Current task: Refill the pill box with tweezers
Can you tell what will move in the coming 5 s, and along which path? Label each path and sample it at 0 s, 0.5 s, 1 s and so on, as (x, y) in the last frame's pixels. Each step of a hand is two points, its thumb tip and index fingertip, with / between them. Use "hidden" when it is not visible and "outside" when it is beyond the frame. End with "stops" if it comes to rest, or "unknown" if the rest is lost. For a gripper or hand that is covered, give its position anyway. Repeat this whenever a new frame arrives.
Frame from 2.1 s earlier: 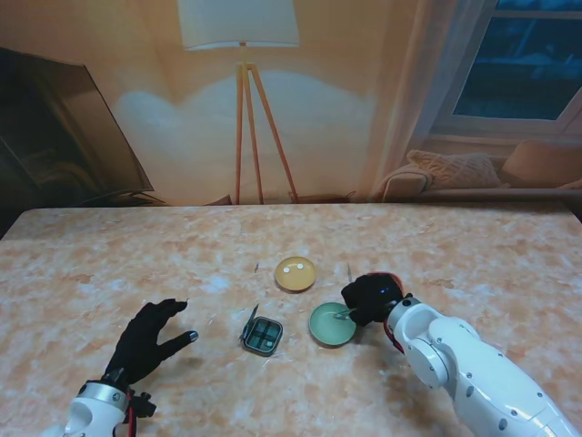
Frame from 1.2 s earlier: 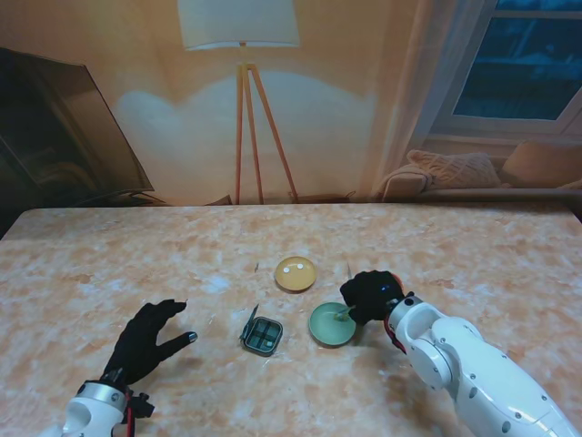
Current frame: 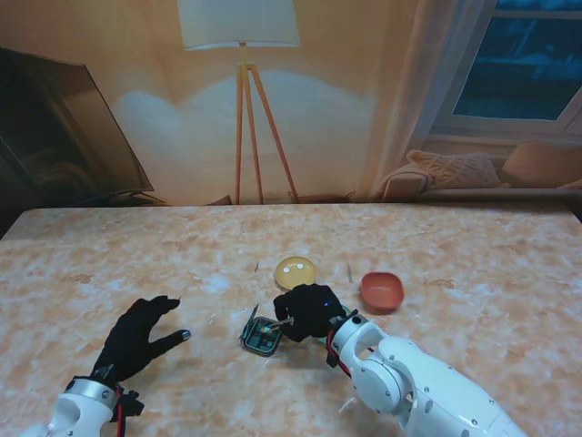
metal tweezers: (287, 321) (285, 328) (285, 329) (294, 317) (313, 295) (321, 280) (318, 274) (315, 272) (312, 269) stops
green pill: (266, 330) (262, 336) (264, 344) stops
left robot hand: (188, 334)/(178, 302) (187, 335)/(177, 303) (187, 335)/(177, 303) (187, 335)/(177, 303) (186, 331)/(177, 299) (184, 326)/(174, 293) (183, 322)/(173, 291) (180, 319)/(171, 287) (178, 318)/(169, 286) stops
right robot hand: (283, 327)/(280, 318) (280, 333)/(278, 323) (280, 336)/(278, 325) (289, 322)/(290, 312) (308, 298)/(310, 290) (313, 285)/(316, 276) (311, 280)/(312, 271) (308, 276)/(309, 267) (306, 273)/(306, 264) stops

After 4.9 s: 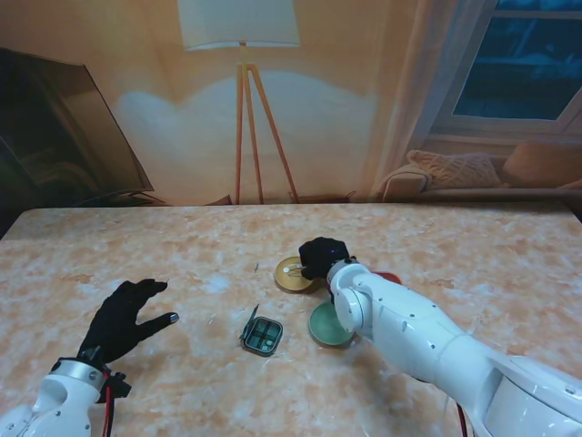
metal tweezers: (309, 268) (307, 267) (306, 266) (305, 265) (305, 265) (307, 265) (313, 268) (312, 284) (304, 306) (300, 315) (300, 319)
white round pill: (286, 269) (286, 269) (286, 269) (285, 269) (284, 269) (286, 270) (291, 272) (289, 289) (281, 312) (277, 323) (276, 328)
right robot hand: (303, 272)/(304, 263) (301, 271)/(302, 262) (300, 270)/(301, 262) (299, 270)/(300, 261) (297, 269)/(299, 261) (300, 271)/(302, 262) (307, 273)/(309, 264) (307, 289)/(308, 279) (299, 311)/(300, 302) (294, 321)/(295, 311) (293, 324)/(292, 315)

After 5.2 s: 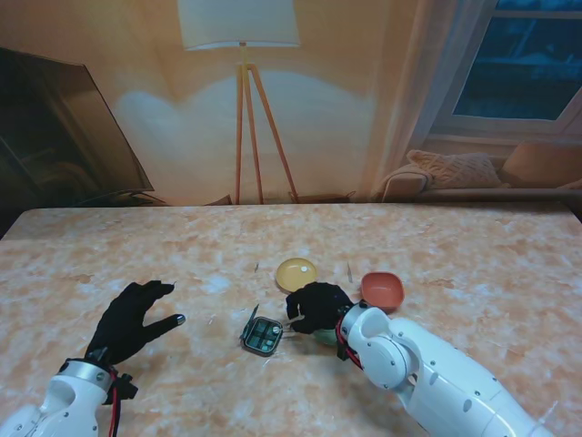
metal tweezers: (300, 320) (301, 314) (308, 292) (321, 269) stops
left robot hand: (183, 319)/(173, 288) (183, 319)/(173, 288) (181, 319)/(171, 288) (178, 317)/(168, 286) (176, 316)/(166, 285) (175, 317)/(165, 286) (174, 317)/(164, 286) (173, 315)/(164, 285) stops
right robot hand: (292, 325)/(291, 316) (294, 319)/(293, 309) (305, 297)/(305, 287) (316, 273)/(317, 265) (320, 271)/(320, 263) (320, 270)/(321, 262) (320, 268)/(320, 260) (319, 267)/(319, 259) (318, 269)/(317, 260) stops

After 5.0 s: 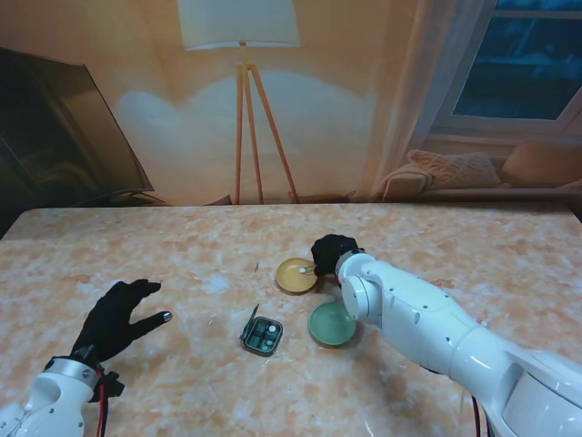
metal tweezers: (321, 266) (320, 264) (319, 262) (311, 270) (300, 299) (296, 314) (295, 320) (294, 317) (305, 304) (345, 285) (378, 286)
white round pill: (303, 270) (301, 269) (299, 267) (289, 275) (276, 305) (273, 321) (272, 328) (273, 335) stops
left robot hand: (169, 316)/(160, 286) (170, 316)/(160, 287) (170, 317)/(161, 288) (172, 318)/(163, 289) (175, 318)/(166, 289) (177, 318)/(169, 289) (177, 318)/(169, 289) (177, 317)/(168, 289) (178, 317)/(169, 288) (183, 316)/(174, 288) (187, 315)/(178, 287)
right robot hand: (316, 270)/(316, 261) (314, 269)/(315, 260) (313, 267)/(314, 258) (306, 276)/(306, 267) (296, 304)/(296, 294) (291, 320)/(292, 310) (290, 327)/(291, 317) (289, 324)/(290, 313) (301, 310)/(303, 300) (341, 291)/(344, 281) (376, 292)/(378, 282)

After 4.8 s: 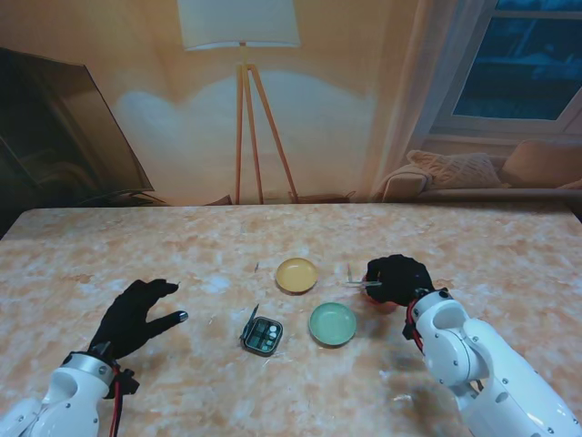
metal tweezers: (370, 283) (391, 290) (396, 290) (394, 292) (394, 295) (394, 297) (394, 297) hidden hidden hidden hidden
left robot hand: (185, 315)/(177, 287) (189, 315)/(180, 287) (189, 315)/(181, 287) (189, 315)/(181, 287) (192, 319)/(185, 287) (199, 324)/(192, 287) (220, 335)/(216, 291) (236, 348)/(235, 301) (243, 355)/(245, 307) (247, 351)/(250, 302) (248, 351)/(252, 305)
right robot hand: (367, 290)/(369, 280) (390, 296)/(393, 286) (396, 297)/(398, 288) (395, 296)/(396, 287) (384, 290)/(388, 270) (372, 286)/(379, 257) (352, 284)/(358, 250) (341, 286)/(346, 250) (337, 287)/(342, 251) (336, 286)/(341, 250) (330, 284)/(334, 250)

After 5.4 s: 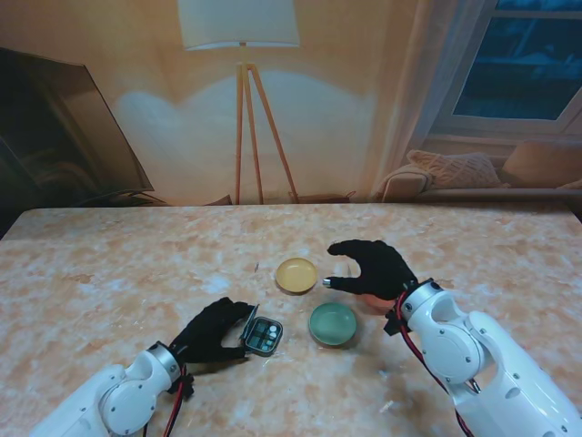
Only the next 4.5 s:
left robot hand: (248, 351)/(254, 308) (248, 352)/(256, 310) (248, 352)/(258, 311) (248, 352)/(258, 312) (248, 352)/(257, 312) (248, 352)/(257, 312) (243, 354)/(250, 313) (234, 357)/(236, 313) (208, 325)/(196, 277) (196, 325)/(182, 275)
right robot hand: (325, 282)/(329, 250) (301, 281)/(307, 265) (280, 286)/(287, 286) (264, 300)/(271, 309) (254, 311)/(263, 320) (255, 318)/(265, 328) (259, 318)/(267, 323) (261, 313)/(266, 306) (298, 284)/(301, 244) (329, 308)/(329, 261)

